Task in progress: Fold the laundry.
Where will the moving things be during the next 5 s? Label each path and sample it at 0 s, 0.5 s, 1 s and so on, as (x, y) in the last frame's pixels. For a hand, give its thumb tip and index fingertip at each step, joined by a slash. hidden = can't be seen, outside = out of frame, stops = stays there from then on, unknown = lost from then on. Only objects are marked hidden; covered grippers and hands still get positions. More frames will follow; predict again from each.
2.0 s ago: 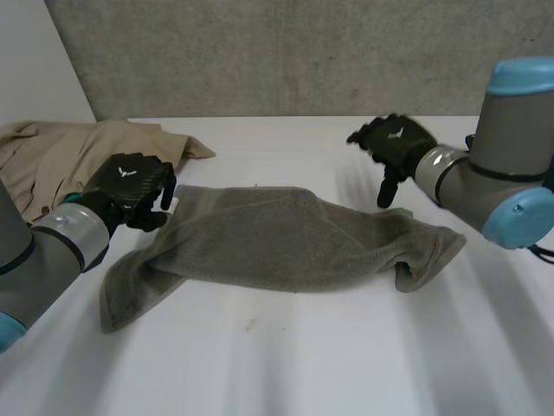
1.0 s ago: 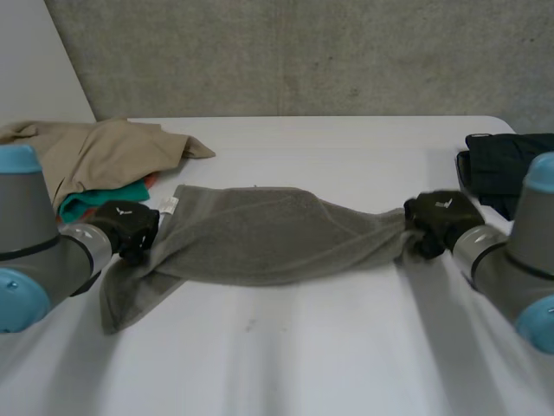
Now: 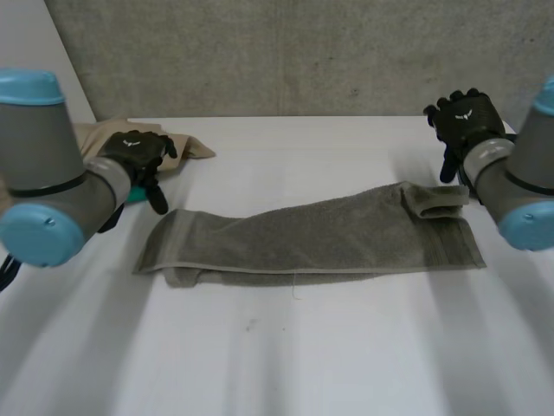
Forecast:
gray towel: (317, 237) (317, 237) (318, 188) (318, 139) (312, 166) (304, 217) (305, 228) (313, 253) (315, 147) (303, 133) (300, 195)
left black-gloved robot hand: (162, 211)/(174, 156) (146, 264)/(174, 218) (151, 193)/(170, 160) (156, 122)/(167, 103) (169, 147)/(177, 131) (178, 197)/(187, 177) (172, 198)/(182, 177) (163, 250)/(176, 228) (138, 111)/(153, 99) (149, 115)/(161, 106) (157, 226)/(172, 203)
right black-gloved robot hand: (446, 179)/(428, 117) (421, 281)/(391, 237) (432, 201)/(410, 165) (444, 120)/(429, 93) (423, 153)/(409, 131) (409, 233)/(392, 205) (441, 265)/(420, 224) (484, 270)/(453, 245) outside (424, 192)/(412, 173) (429, 218)/(413, 198)

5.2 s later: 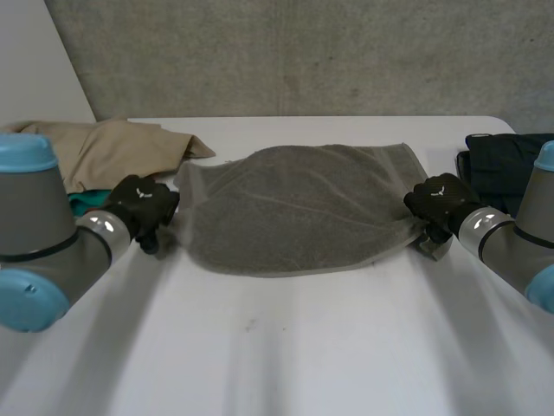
gray towel: (303, 209) (305, 208) (308, 207) (309, 227) (321, 106) (322, 84) (312, 200) (314, 235) (306, 178) (276, 140) (244, 149)
left black-gloved robot hand: (151, 250)/(169, 221) (167, 261)/(194, 220) (183, 237)/(207, 210) (161, 252)/(181, 236) (136, 118)/(149, 107) (146, 103)/(158, 92) (172, 249)/(188, 230) (152, 299)/(175, 280) (123, 151)/(141, 133) (142, 97)/(152, 80) (163, 114)/(177, 86)
right black-gloved robot hand: (432, 236)/(414, 214) (429, 245)/(410, 220) (432, 244)/(412, 220) (456, 254)/(432, 235) outside outside (438, 242)/(419, 220) (468, 280)/(439, 262) (501, 151)/(480, 123) (466, 131)/(443, 78) (386, 211)/(366, 147)

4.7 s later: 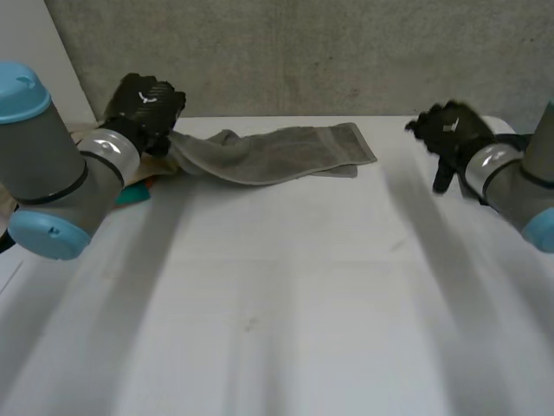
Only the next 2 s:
gray towel: (261, 155) (232, 146) (222, 171) (306, 200) (290, 39)
left black-gloved robot hand: (161, 150)/(171, 131) (164, 89)/(180, 55) (69, 42)/(98, 19) (104, 156)/(113, 137) outside
right black-gloved robot hand: (439, 190)/(408, 127) (351, 224)/(338, 160) (411, 161)/(404, 146) (504, 143)/(480, 120) outside

